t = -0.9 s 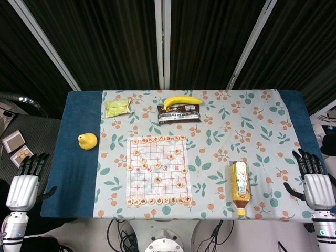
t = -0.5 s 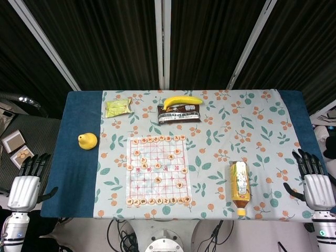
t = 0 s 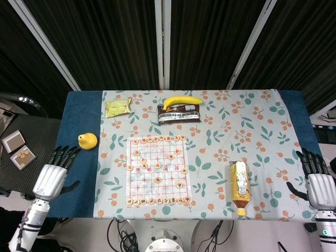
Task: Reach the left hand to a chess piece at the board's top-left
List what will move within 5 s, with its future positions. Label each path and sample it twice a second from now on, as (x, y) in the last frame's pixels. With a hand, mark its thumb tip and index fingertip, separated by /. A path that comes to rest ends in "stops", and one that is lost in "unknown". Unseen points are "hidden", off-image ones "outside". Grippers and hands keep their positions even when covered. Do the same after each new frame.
round wooden Chinese chess piece: (144, 166) (144, 166) (144, 166) (144, 166) (144, 166) (144, 166) (144, 166) (144, 166) (146, 162) (146, 160) (144, 159)
left robot hand: (79, 181)/(81, 149) (114, 177)/(123, 151) (135, 175)/(146, 156) (141, 175)/(150, 160) (142, 173)/(150, 161) (143, 171)/(149, 162) (143, 170)/(148, 163) (144, 170)/(147, 164) (146, 166)/(149, 160) (146, 164)/(149, 158) (144, 163)/(148, 156)
right robot hand: (287, 182)/(297, 151) (290, 183)/(300, 152) (292, 183)/(303, 152) (294, 183)/(305, 152) (295, 184)/(306, 152) stops

